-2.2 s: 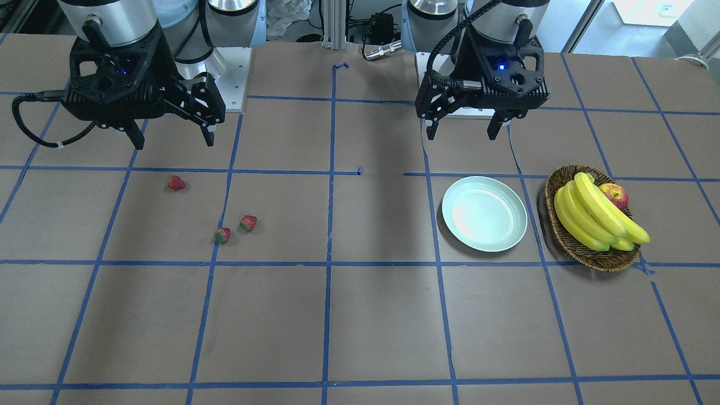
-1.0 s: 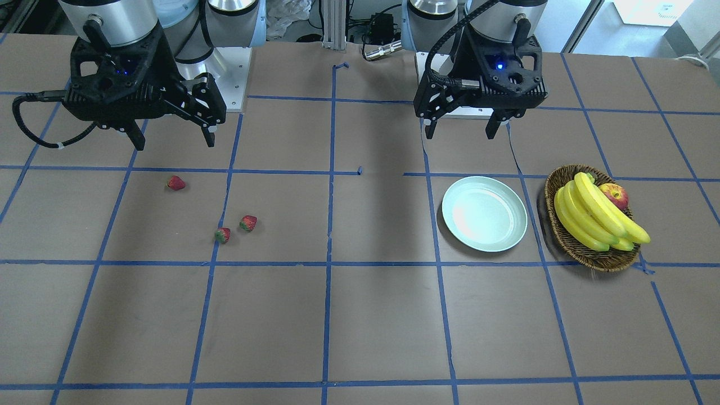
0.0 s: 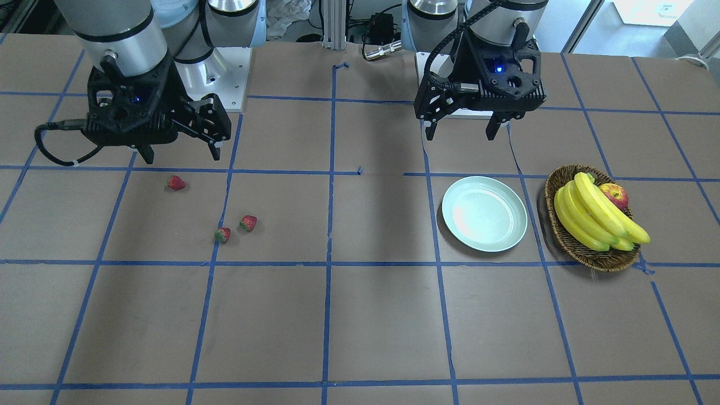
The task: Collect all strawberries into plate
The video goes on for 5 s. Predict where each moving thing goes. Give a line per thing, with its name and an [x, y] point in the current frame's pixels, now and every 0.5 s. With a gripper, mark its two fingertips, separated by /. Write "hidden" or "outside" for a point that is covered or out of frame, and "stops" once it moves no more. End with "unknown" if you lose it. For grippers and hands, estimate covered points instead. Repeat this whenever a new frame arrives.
red strawberry: [175, 182] hidden hidden hidden [176, 182] [178, 182] [208, 198] [237, 213] hidden hidden hidden
robot's right gripper: [216, 158]/[155, 161] [227, 188]/[176, 190] [196, 190]/[150, 192] [189, 183]/[148, 187] [196, 182]/[157, 185] [190, 185]/[167, 186] [187, 202]/[170, 203] [249, 217]/[232, 217] [321, 226]/[304, 224] [346, 231]/[330, 229] [353, 232]/[318, 228]

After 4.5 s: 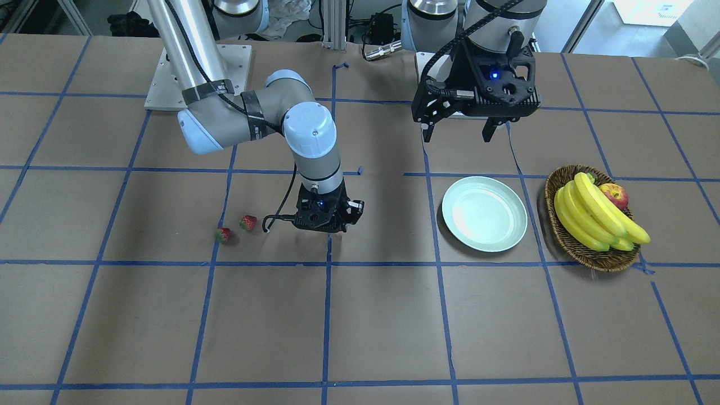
red strawberry: [223, 235] [223, 235] [223, 235] [223, 235] [223, 235] [223, 235] [265, 224] [309, 212] [337, 206] [348, 206] [360, 206]
robot's right gripper: [345, 230]/[329, 229] [354, 232]/[321, 228] [292, 234]/[252, 229] [239, 232]/[199, 226] [234, 235]/[207, 230] [232, 235]/[212, 232] [229, 241]/[216, 239] [291, 230]/[278, 229] [359, 199]/[346, 200] [368, 200]/[350, 202] [330, 212]/[291, 208]

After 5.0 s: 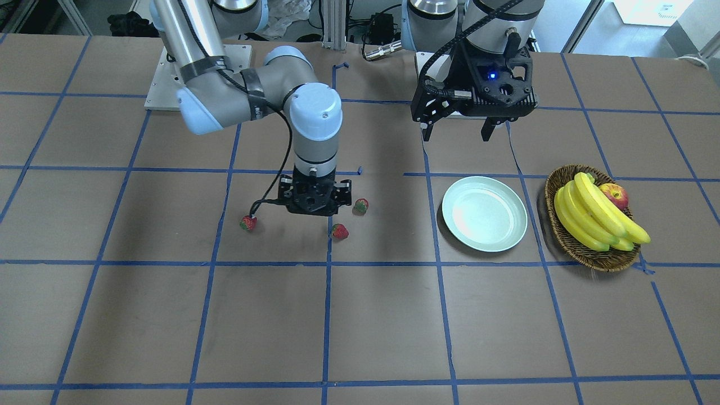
red strawberry: [248, 223] [248, 223] [248, 223] [248, 223] [289, 227] [322, 230] hidden hidden [387, 231] stops
robot's right gripper: [327, 213]/[288, 209] [263, 227]/[223, 220] [259, 228]/[224, 222] [257, 227]/[234, 223] [274, 235]/[260, 233] [350, 235]/[335, 233] [388, 236]/[374, 235] [397, 231]/[374, 229] [356, 211]/[314, 210] [252, 177]/[200, 175] [213, 161]/[155, 156]

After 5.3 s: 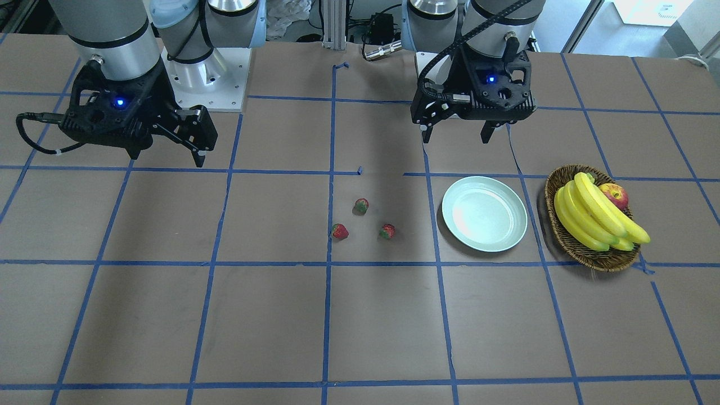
red strawberry: [387, 231] [387, 231] [387, 231] [387, 231] hidden hidden hidden hidden hidden [462, 209] [462, 209]
robot's left gripper: [481, 140]/[428, 141] [473, 158]/[422, 159] [440, 204]/[395, 208] [420, 227]/[379, 230] [409, 238]/[376, 241] [398, 237]/[378, 238] [404, 233]/[390, 234] [457, 213]/[442, 212] [472, 205]/[456, 205] [443, 209]/[405, 212] [388, 210]/[354, 212]
robot's right gripper: [199, 163]/[140, 156] [204, 148]/[144, 142] [213, 145]/[154, 143] stops

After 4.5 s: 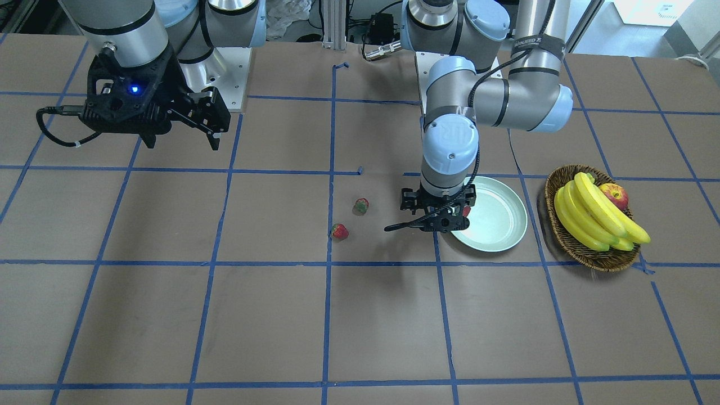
red strawberry: [360, 206] hidden hidden hidden hidden hidden [497, 239] stops
red strawberry: [462, 209] [462, 209] [461, 208] [461, 208] hidden hidden hidden hidden [465, 195] stops
robot's left gripper: [448, 209]/[410, 212] [390, 210]/[355, 212] [378, 209]/[354, 210] [383, 211]/[371, 211] [456, 214]/[444, 214] [478, 213]/[461, 212] [467, 213]/[430, 213] [395, 224]/[360, 226] [362, 228]/[333, 232] [356, 231]/[330, 236] [348, 231]/[333, 233]

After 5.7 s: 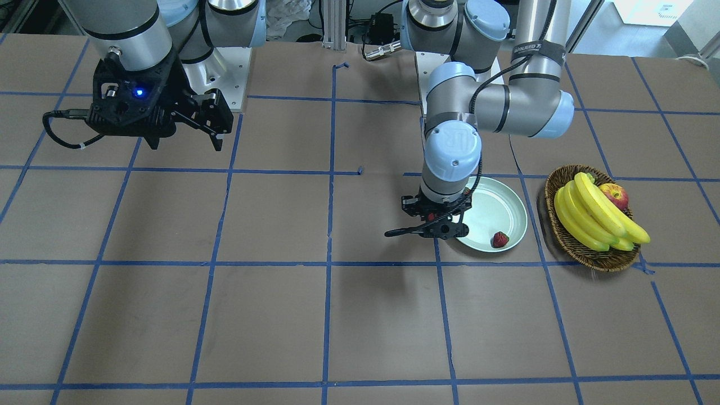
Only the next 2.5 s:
red strawberry: [432, 217] [449, 216] [461, 215] stops
robot's left gripper: [438, 217]/[422, 218] [473, 208]/[457, 208] [500, 211]/[456, 213] [509, 188]/[454, 187] [512, 167]/[454, 164] [513, 163]/[456, 162]
robot's right gripper: [217, 147]/[159, 145] [217, 149]/[159, 147] [215, 153]/[157, 150] [212, 153]/[152, 150] [209, 150]/[147, 147] [206, 155]/[143, 153]

